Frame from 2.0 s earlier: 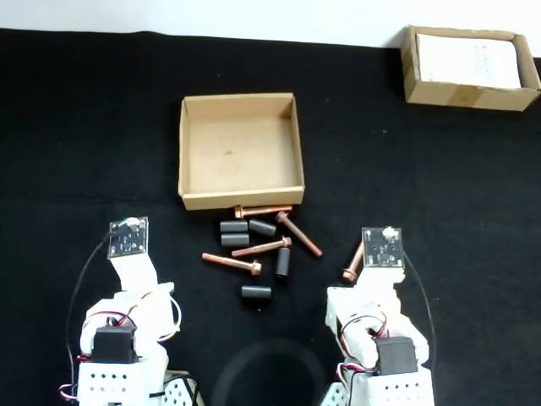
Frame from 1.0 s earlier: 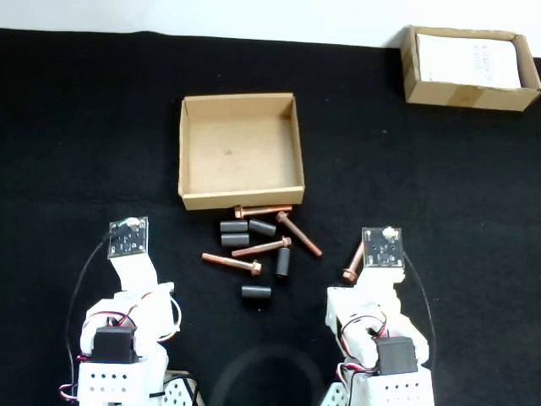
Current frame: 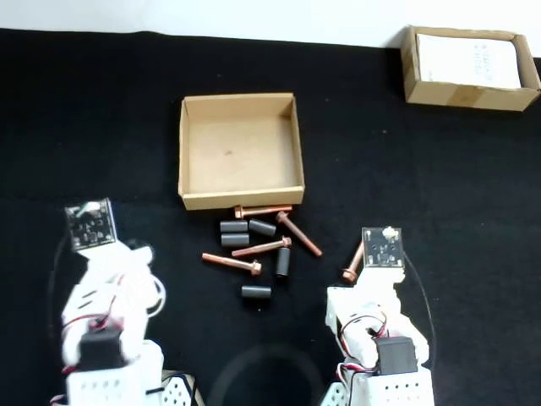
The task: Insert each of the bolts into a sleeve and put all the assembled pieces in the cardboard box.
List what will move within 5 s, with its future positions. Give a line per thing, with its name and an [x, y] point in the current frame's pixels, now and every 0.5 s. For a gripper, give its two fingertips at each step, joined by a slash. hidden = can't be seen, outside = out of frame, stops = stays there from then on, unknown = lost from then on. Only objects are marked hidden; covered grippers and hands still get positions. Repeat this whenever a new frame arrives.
left gripper: [140, 247]/[131, 250] [128, 264]/[118, 265] [121, 269]/[111, 269] [123, 262]/[113, 262] [126, 264]/[115, 264] [126, 265]/[116, 265] [131, 271]/[121, 271] [138, 277]/[128, 277] [144, 281]/[135, 281] [151, 285]/[141, 285] [152, 286]/[143, 286]
right gripper: [353, 296]/[362, 296] [353, 296]/[362, 296] [346, 297]/[355, 296] [315, 306]/[324, 302] [272, 317]/[286, 310] [245, 318]/[275, 310] [288, 276]/[317, 263] [313, 253]/[337, 238] [293, 260]/[317, 248] [274, 268]/[298, 258] [274, 264]/[292, 259]

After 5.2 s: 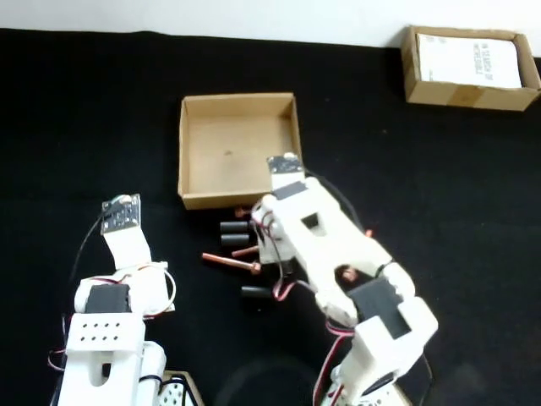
copper bolt: [358, 255] [358, 255] [358, 255] [358, 255] [358, 255] hidden [350, 251] [322, 237] [315, 233] stops
left gripper: [152, 286]/[143, 286] [152, 284]/[143, 284] [147, 250]/[137, 250] [278, 240]/[268, 236] [357, 263]/[344, 253] [369, 270]/[349, 256] [368, 273]/[356, 263] [329, 230]/[318, 226] [317, 222]/[306, 217] [323, 226]/[304, 217] [351, 230]/[301, 213]
right gripper: [276, 261]/[291, 258] [351, 189]/[369, 188] [478, 269]/[490, 284] [499, 365]/[506, 383] outside outside [519, 384]/[522, 402] [516, 378]/[520, 396] [515, 374]/[519, 393] stops

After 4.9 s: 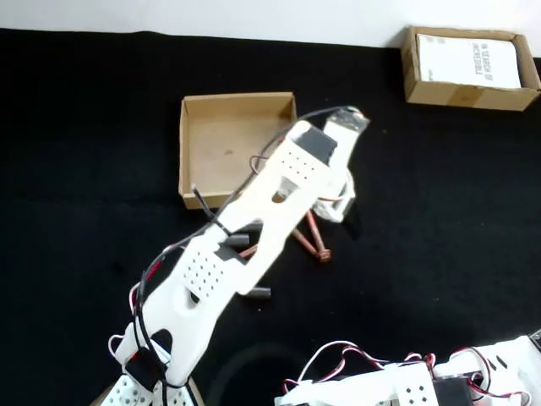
copper bolt: [315, 233] [316, 233] [313, 234] [320, 227] [333, 228] [319, 255] [311, 271] [311, 271] [311, 271] [311, 271] [314, 265]
left gripper: [354, 232]/[303, 213] [340, 225]/[297, 211] [321, 213]/[300, 209] [327, 208]/[316, 206] [344, 203]/[334, 199] [337, 208]/[327, 203] [329, 226]/[318, 216] [324, 263]/[309, 239] [325, 287]/[307, 251] [324, 286]/[306, 251] [322, 277]/[308, 247]
right gripper: [514, 372]/[519, 391] [513, 370]/[518, 389] [511, 360]/[517, 379] [510, 357]/[516, 376] [510, 357]/[516, 376] [510, 357]/[516, 376] [508, 354]/[516, 372] [505, 347]/[514, 365] [503, 343]/[512, 361] stops

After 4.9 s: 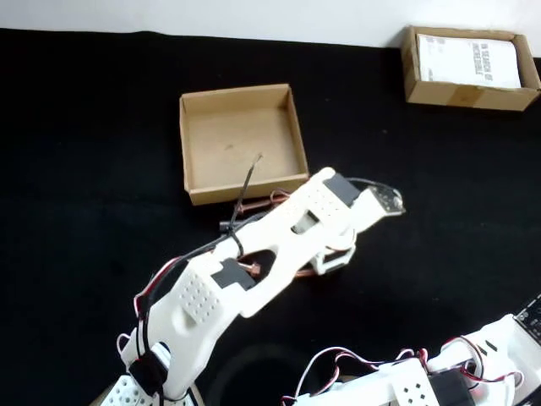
copper bolt: [311, 271] [326, 239] hidden [267, 169] [183, 186] [204, 186] [257, 181] [295, 181] [296, 182] [297, 187] [299, 196]
black sleeve: hidden hidden hidden [405, 238] [341, 242] [316, 239] [305, 234] [303, 229] stops
left gripper: [321, 285]/[304, 250] [326, 246]/[320, 237] [342, 193]/[334, 183] [280, 190]/[267, 180] [190, 192]/[175, 185] [211, 188]/[198, 181] [262, 181]/[251, 174] [300, 180]/[289, 172] [302, 181]/[291, 173] [302, 184]/[291, 177] [306, 195]/[294, 187]
right gripper: [503, 343]/[512, 361] [501, 340]/[511, 358] [467, 288]/[484, 299] [405, 240]/[428, 247] [330, 240]/[353, 237] [304, 239]/[327, 232] [293, 235]/[315, 227] [291, 230]/[312, 221] [294, 229]/[316, 220] stops

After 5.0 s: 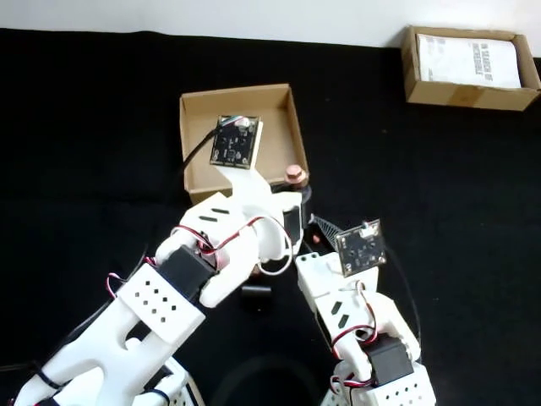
copper bolt: [299, 196] [298, 200] [301, 194] [302, 188] [322, 199] [333, 202] [342, 172] [320, 122] [266, 113] hidden hidden
black sleeve: [306, 228] [304, 228] [304, 227] [305, 222] [322, 213] [332, 207] [341, 176] [320, 125] [268, 116] hidden hidden
left gripper: [306, 195]/[294, 187] [304, 199]/[292, 191] [342, 241]/[290, 200] [350, 235]/[290, 204] [341, 238]/[280, 217] [299, 209]/[237, 207] [231, 186]/[165, 197] [195, 202]/[134, 220] [171, 211]/[119, 240] [154, 205]/[103, 237] [154, 205]/[103, 237]
right gripper: [295, 229]/[316, 220] [293, 229]/[314, 220] [293, 228]/[314, 219] [295, 221]/[316, 213] [310, 207]/[333, 204] [318, 198]/[344, 196] [327, 168]/[355, 167] [308, 123]/[332, 120] [257, 127]/[273, 118] [245, 174]/[258, 161] [238, 178]/[258, 161]

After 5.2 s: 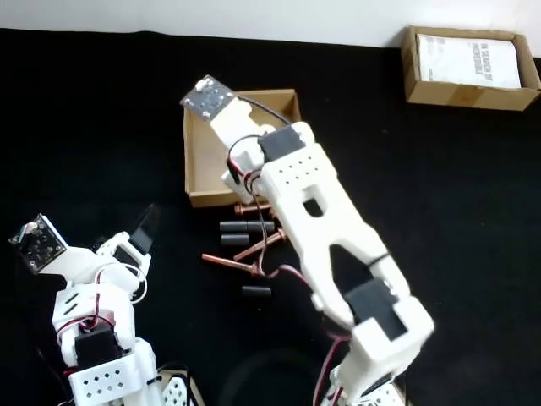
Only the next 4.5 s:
left gripper: [154, 205]/[103, 237] [156, 207]/[105, 239] [156, 207]/[105, 239] [156, 207]/[105, 239] [156, 207]/[105, 239] [156, 207]/[105, 239] [156, 207]/[105, 239] [156, 207]/[105, 239] [180, 236]/[133, 254] [187, 262]/[142, 272]
right gripper: [236, 180]/[258, 161] [228, 267]/[249, 247] [238, 302]/[256, 279] [244, 303]/[258, 279] [249, 295]/[260, 272] [251, 301]/[259, 281] [248, 298]/[254, 284] [246, 266]/[254, 252] [278, 197]/[292, 187] [430, 181]/[451, 187]

